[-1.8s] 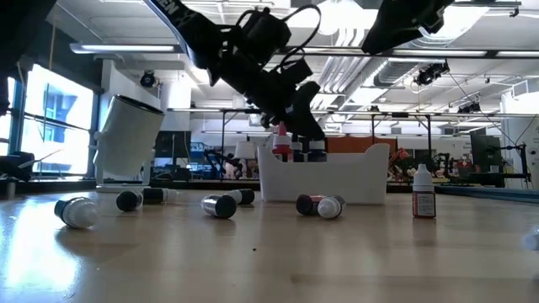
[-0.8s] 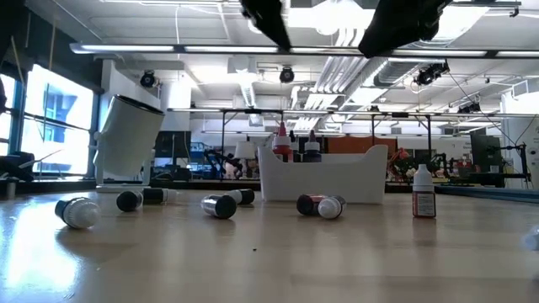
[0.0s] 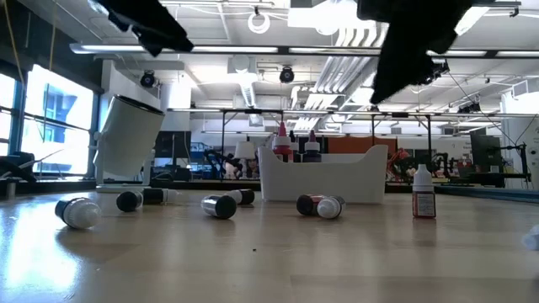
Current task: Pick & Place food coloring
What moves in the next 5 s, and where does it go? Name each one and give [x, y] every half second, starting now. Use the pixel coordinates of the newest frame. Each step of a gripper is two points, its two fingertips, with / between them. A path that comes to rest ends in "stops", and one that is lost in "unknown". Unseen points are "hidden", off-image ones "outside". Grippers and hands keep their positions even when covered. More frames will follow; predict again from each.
small orange-red food coloring bottle: [424, 193] [424, 193] [424, 193] [424, 193] [421, 191] [367, 166] [302, 120] hidden hidden hidden hidden
robot's left gripper: [192, 48]/[187, 39] [190, 63]/[185, 55] stops
robot's right gripper: [376, 91]/[373, 101] [400, 158]/[396, 161] [419, 178]/[415, 180] [417, 189]/[414, 189] [414, 209]/[412, 206] [344, 173]/[344, 175] [291, 126]/[294, 126] [325, 170]/[329, 169] [318, 143]/[323, 145] [304, 102]/[299, 108] [333, 197]/[319, 193]

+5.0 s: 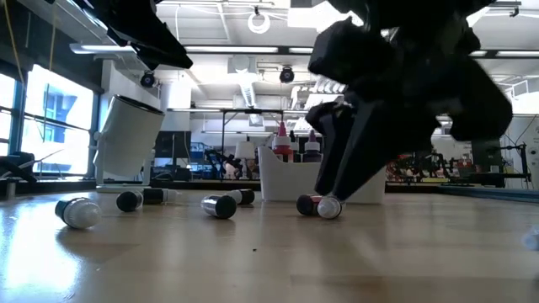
small dark bottle with white cap: [331, 207] [336, 206] [311, 178] hidden hidden hidden hidden hidden hidden hidden hidden
small red bottle with white cap: [315, 205] [314, 205] [308, 202] [326, 201] [337, 201] [336, 201] [336, 201] [336, 201] [297, 157] [304, 142] [311, 153]
robot's left gripper: [191, 63]/[186, 56] [190, 64]/[186, 56] [190, 64]/[186, 56] [190, 64]/[186, 56] [190, 64]/[186, 56] [190, 64]/[185, 57] [194, 58]/[190, 50] [196, 56]/[191, 48] [196, 56]/[191, 48] [194, 58]/[192, 48] [167, 98]/[165, 92]
robot's right gripper: [333, 197]/[319, 193] [327, 222]/[317, 217] [278, 140]/[278, 139] [294, 142]/[296, 141] [294, 157]/[298, 153] [333, 158]/[321, 157] [339, 195]/[326, 187] [349, 210]/[337, 203] [307, 170]/[306, 170] [301, 119]/[302, 119] [312, 156]/[314, 154]

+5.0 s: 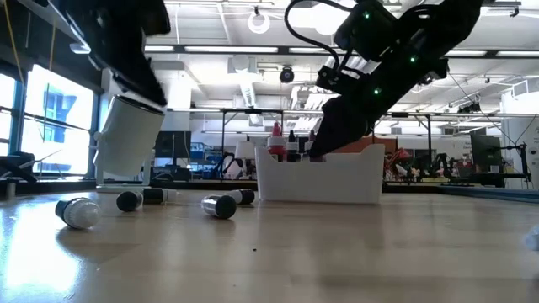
small dark bottle with white cap: [160, 196] [160, 196] [161, 196] [249, 113] [316, 124] hidden hidden hidden hidden hidden hidden
robot's left gripper: [166, 103]/[164, 97] [157, 171]/[158, 171] [154, 198]/[154, 200] [238, 126]/[240, 125] [315, 130]/[317, 130] [316, 138]/[322, 141] [251, 38]/[250, 30] [207, 116]/[206, 109] [205, 130]/[207, 124] [210, 123]/[212, 116] [212, 121]/[213, 114]
robot's right gripper: [312, 155]/[315, 154] [303, 146]/[309, 144] [293, 64]/[297, 70] outside/[351, 14] outside/[353, 12] [366, 32]/[363, 44] [373, 34]/[360, 53] [376, 65]/[355, 88] outside outside outside

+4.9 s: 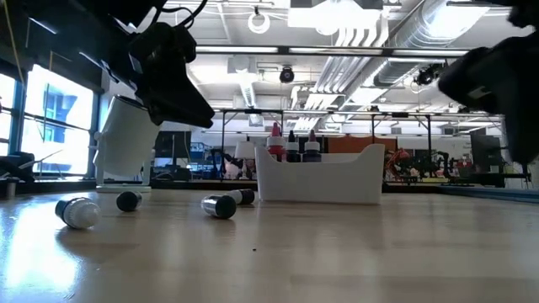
small dark bottle with white cap: [239, 197] [239, 197] [239, 197] [239, 197] [239, 197] [239, 197] [239, 197] [247, 184] [257, 168] [280, 141] [305, 128]
robot's left gripper: [211, 122]/[213, 115] [212, 121]/[213, 114] [212, 122]/[213, 114] [212, 121]/[213, 115] [210, 123]/[211, 116] [214, 131]/[218, 126] [236, 179]/[242, 176] [243, 200]/[249, 200] [246, 201]/[248, 201] [289, 125]/[291, 123] [310, 133]/[313, 133]
robot's right gripper: outside/[519, 160] outside outside [302, 126]/[304, 123] [293, 171]/[296, 168] [293, 130]/[298, 127] [381, 108]/[372, 118] outside outside outside outside

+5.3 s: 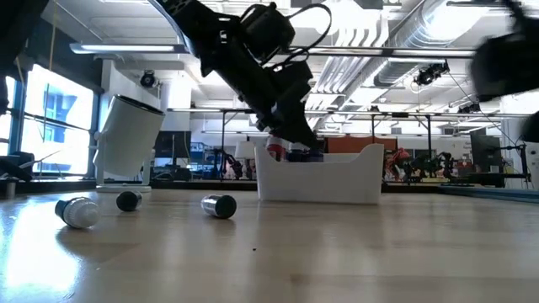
small dark bottle with white cap: hidden [417, 183] [342, 101] [335, 162] hidden hidden hidden hidden hidden hidden hidden
small dark bottle with white cap: [130, 200] [130, 200] [130, 200] [130, 200] [130, 200] [143, 200] [165, 200] [199, 177] [240, 138] [276, 110] [293, 127]
robot's left gripper: [310, 146]/[312, 146] [297, 121]/[300, 120] [235, 48]/[233, 41] [166, 121]/[158, 111] [149, 142]/[139, 134] [153, 186]/[133, 187] [163, 206]/[146, 209] [179, 198]/[164, 199] [183, 204]/[180, 204] [283, 96]/[285, 97] [317, 138]/[320, 137]
robot's right gripper: outside [404, 184]/[404, 183] [337, 96]/[339, 95] [329, 162]/[331, 160] [318, 151]/[321, 151] [289, 98]/[291, 103] [289, 97]/[292, 101] [251, 152]/[254, 156] [255, 146]/[259, 155] [396, 129]/[398, 131] [423, 105]/[425, 105]

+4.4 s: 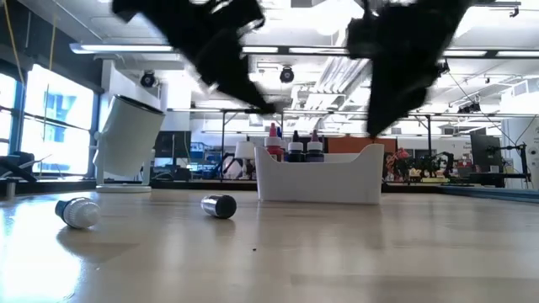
small dark bottle with white cap: [273, 107] [289, 124] [306, 141] [316, 151] hidden hidden hidden hidden hidden hidden hidden
small dark bottle with white cap: [219, 206] [219, 206] [219, 206] [219, 206] [219, 206] [219, 206] [219, 206] [204, 206] [182, 207] [196, 194] [233, 163]
robot's left gripper: [270, 113]/[271, 114] [312, 132]/[315, 131] [314, 150]/[317, 151] [310, 154]/[312, 155] [308, 156]/[312, 157] [259, 90]/[261, 85] [169, 91]/[170, 89] [146, 112]/[146, 111] stops
robot's right gripper: [367, 132]/[369, 136] [423, 105]/[425, 105] [418, 103]/[420, 104] [415, 101]/[417, 103] [413, 100]/[416, 102] [371, 73]/[376, 76] [258, 96]/[261, 105] [223, 186]/[233, 187] [210, 186]/[219, 186] [171, 205]/[175, 203] [175, 225]/[177, 222]

